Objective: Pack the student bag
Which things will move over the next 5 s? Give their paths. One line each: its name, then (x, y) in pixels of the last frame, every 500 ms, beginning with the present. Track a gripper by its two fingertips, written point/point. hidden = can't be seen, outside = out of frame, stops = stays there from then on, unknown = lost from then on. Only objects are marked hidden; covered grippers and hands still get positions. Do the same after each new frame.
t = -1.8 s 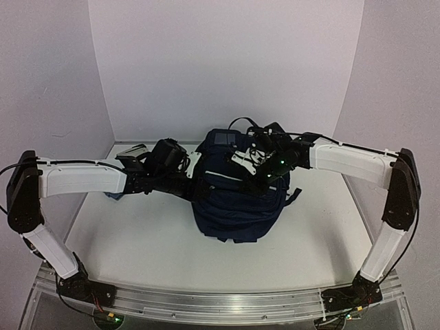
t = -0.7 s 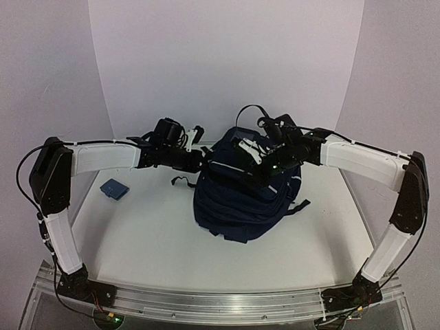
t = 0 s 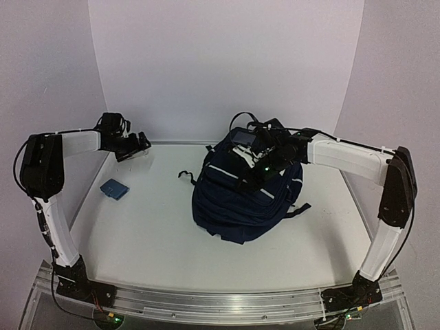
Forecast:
cream and black pencil case: (132, 153) (132, 153) (133, 153) (139, 155) (143, 154) (145, 160) (147, 164) (149, 168) (157, 177) (165, 186) (185, 183)
left gripper: (151, 144)/(146, 148) (139, 136)/(133, 141) (133, 144)/(127, 149) (147, 149)/(137, 158) (148, 148)/(143, 155) (149, 156)/(145, 162) (151, 160)/(148, 167) (152, 164)/(149, 173) (158, 175)/(154, 183) (165, 186)/(161, 194) (185, 181)/(181, 190)
right gripper: (236, 187)/(239, 190) (232, 193)/(234, 195) (232, 194)/(234, 197) (232, 194)/(234, 197) (233, 193)/(235, 196) (236, 193)/(238, 195) (240, 196)/(249, 202) (244, 200)/(261, 209) (239, 183)/(250, 189) (234, 165)/(238, 169) (229, 157)/(232, 160)

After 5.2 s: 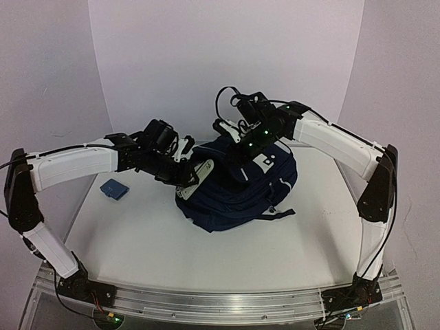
navy blue backpack: (237, 185) (236, 185) (236, 185) (236, 185) (236, 185) (236, 185) (243, 180) stops
cream and black pencil case: (196, 179) (210, 172) (214, 175) (214, 175) (215, 175) (216, 175) (223, 175) hidden hidden hidden hidden
left gripper: (197, 177)/(192, 185) (215, 164)/(212, 171) (221, 161)/(217, 171) (217, 161)/(215, 170) (217, 170)/(215, 177) (217, 180)/(215, 184) (227, 177)/(225, 180) (232, 176)/(230, 179) (235, 177)/(234, 181) (236, 179)/(235, 182) (227, 176)/(226, 180)
right gripper: (228, 155)/(230, 158) (226, 156)/(229, 159) (226, 156)/(229, 159) (226, 156)/(229, 159) (226, 156)/(229, 159) (226, 157)/(229, 159) (229, 156)/(232, 159) (231, 156)/(234, 158) (232, 155)/(235, 158) (233, 157)/(235, 160) (236, 161)/(239, 163)

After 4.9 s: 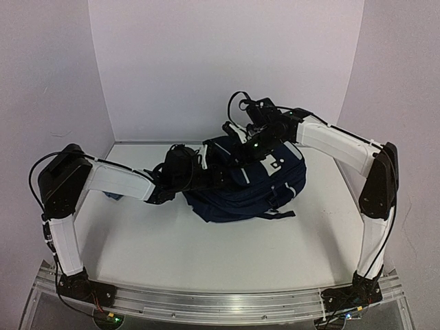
navy blue backpack: (245, 179) (248, 180) (250, 180) (255, 181) (259, 181) stops
left gripper: (232, 179)/(231, 182) (212, 170)/(211, 173) (195, 162)/(194, 164) (203, 165)/(201, 168) (203, 160)/(202, 163) (218, 159)/(216, 164) (225, 163)/(221, 169) (222, 166)/(220, 170) (218, 176)/(216, 180) (213, 187)/(212, 193) (218, 175)/(215, 182)
right gripper: (234, 159)/(236, 162) (244, 166)/(247, 169) (254, 173)/(257, 176) (265, 180)/(267, 182) (275, 183)/(278, 185) (275, 183)/(278, 186) (273, 185)/(276, 187) (272, 186)/(275, 188) (271, 188)/(274, 190) stops

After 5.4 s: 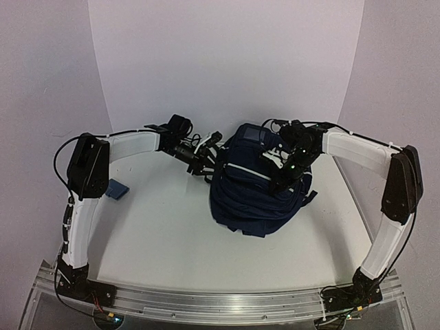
left gripper: (221, 166)/(217, 174) (224, 169)/(221, 175) (224, 172)/(222, 176) (223, 174)/(221, 178) (222, 175)/(220, 179) (221, 177)/(219, 180) (222, 177)/(221, 180) (225, 175)/(223, 179) (223, 180)/(222, 183) (221, 187)/(220, 190) (226, 195)/(225, 199)

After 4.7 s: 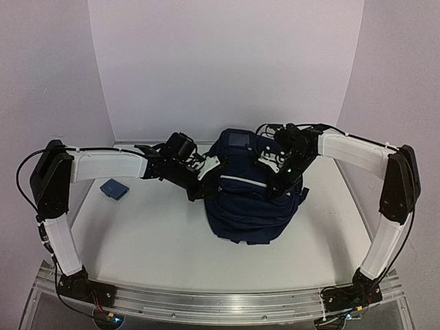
navy blue backpack: (252, 188) (256, 186) (256, 184) (251, 184) (246, 185) (242, 185) (235, 184) stops
left gripper: (220, 190)/(219, 194) (230, 198)/(228, 201) (226, 190)/(225, 194) (232, 195)/(230, 198) (237, 199)/(236, 202) (243, 203)/(241, 206) (251, 207)/(248, 211) (264, 214)/(261, 217) (229, 180)/(226, 186) (224, 177)/(222, 183) (223, 181)/(220, 187)
right gripper: (267, 198)/(270, 200) (265, 198)/(268, 200) (291, 184)/(297, 188) (282, 188)/(287, 193) (273, 192)/(278, 197) (263, 196)/(268, 201) (254, 195)/(259, 200) (256, 192)/(262, 196) (256, 199)/(261, 202) (253, 205)/(257, 210) (251, 205)/(256, 210)

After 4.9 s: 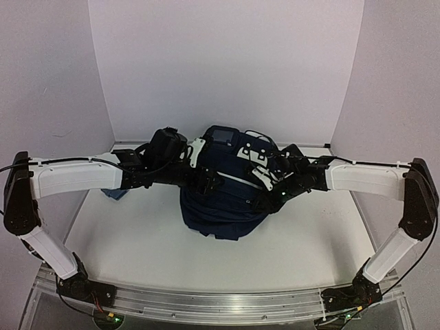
navy blue backpack: (232, 183) (232, 183) (232, 183) (232, 183) (232, 183) (232, 183) (234, 183) (231, 183) (225, 183) (218, 183) (211, 182)
left gripper: (223, 180)/(221, 186) (220, 187)/(215, 195) (218, 195)/(209, 204) (217, 195)/(208, 203) (218, 199)/(210, 206) (224, 208)/(217, 211) (225, 207)/(219, 210) (220, 208)/(214, 211) (213, 207)/(207, 210) (202, 200)/(196, 204) (187, 185)/(184, 190)
right gripper: (250, 205)/(255, 210) (252, 204)/(258, 209) (251, 205)/(257, 209) (248, 209)/(254, 214) (250, 208)/(256, 212) (252, 205)/(256, 209) (256, 201)/(259, 204) (270, 195)/(272, 198) (265, 190)/(268, 193) (256, 185)/(260, 188) (243, 170)/(247, 175)

